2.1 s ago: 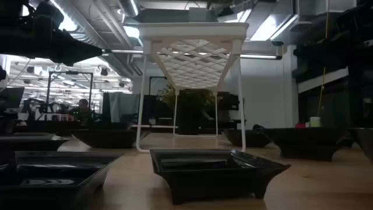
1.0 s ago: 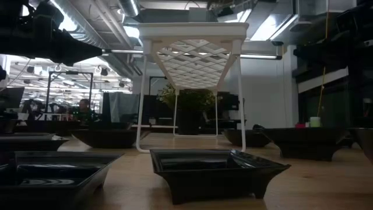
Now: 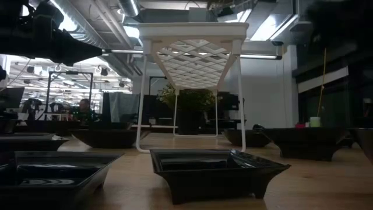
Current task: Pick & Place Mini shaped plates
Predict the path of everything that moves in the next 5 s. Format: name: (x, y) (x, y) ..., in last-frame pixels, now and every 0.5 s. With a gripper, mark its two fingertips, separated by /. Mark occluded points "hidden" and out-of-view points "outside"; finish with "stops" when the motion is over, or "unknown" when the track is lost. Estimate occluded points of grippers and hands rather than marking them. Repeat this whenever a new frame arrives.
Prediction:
white lattice rack: (193, 76) (193, 76) (193, 76) (193, 76) (193, 76) (190, 76) (184, 75) (181, 75) (177, 75) stops
robot's right gripper: outside/(307, 6) (285, 19)/(281, 24) (271, 43)/(267, 46) (272, 84)/(266, 82) (273, 112)/(267, 108) (278, 132)/(272, 127) (275, 134)/(270, 129) (270, 135)/(266, 130) (268, 133)/(267, 132) (268, 132)/(267, 132) (274, 113)/(274, 112)

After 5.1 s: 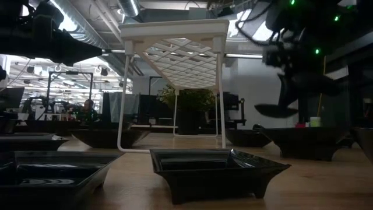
black oval mini plate: (276, 111) (262, 66) (232, 47) (208, 48) (204, 61) (201, 67) (199, 69) stops
robot's right gripper: (274, 104)/(274, 104) (259, 60)/(259, 60) (233, 43)/(233, 43) (213, 44)/(213, 44) (207, 56)/(207, 56) (207, 58)/(206, 58) (208, 59)/(205, 56) (208, 55)/(206, 51) (239, 55)/(236, 53) (262, 63)/(259, 63) (261, 64)/(258, 64)

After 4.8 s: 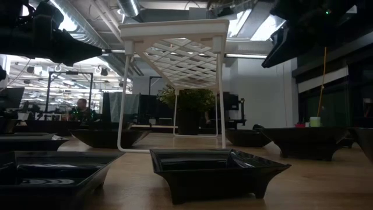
black square mini plate: (335, 140) (335, 140) (335, 140) (335, 140) (335, 140) (335, 140) (335, 140) (335, 140) (333, 140) (329, 130) (308, 87)
robot's right gripper: (261, 65)/(259, 65) (259, 59)/(256, 60) (280, 75)/(276, 76) (304, 102)/(301, 100) (312, 116)/(308, 113) (313, 123)/(309, 121) (327, 130)/(319, 127) (331, 148)/(322, 143) (320, 144)/(319, 143) (313, 129)/(313, 128) (292, 78)/(292, 78)

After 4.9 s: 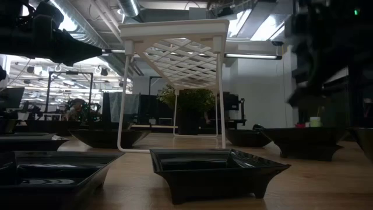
black square mini plate: (315, 96) (279, 50) (253, 23) hidden hidden hidden (190, 27) (188, 22) (187, 37) (186, 47) (186, 53)
robot's right gripper: (299, 89)/(299, 89) (275, 41)/(275, 41) (252, 11)/(252, 11) outside outside (197, 16)/(197, 16) (196, 19)/(196, 19) (198, 16)/(197, 16) (189, 32)/(189, 32) (191, 49)/(190, 49) (192, 53)/(192, 52)

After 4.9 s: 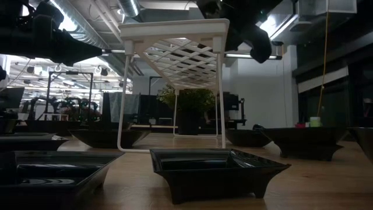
robot's right gripper: (192, 53)/(192, 52) (193, 52)/(192, 51) (195, 53)/(190, 48) (212, 30)/(204, 28) (245, 37)/(234, 38) (266, 42)/(255, 46) (282, 44)/(271, 52) (305, 52)/(288, 62) outside/(345, 25) outside outside

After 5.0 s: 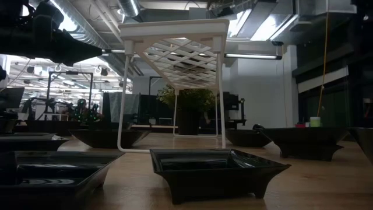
black curved mini plate: hidden hidden hidden hidden (310, 39) (265, 6) hidden hidden (184, 5) (177, 11) (170, 19)
robot's right gripper: outside outside outside outside (317, 23)/(317, 23) outside outside (193, 5)/(193, 5) (190, 9)/(190, 9) (187, 16)/(187, 15) (184, 26)/(184, 25)

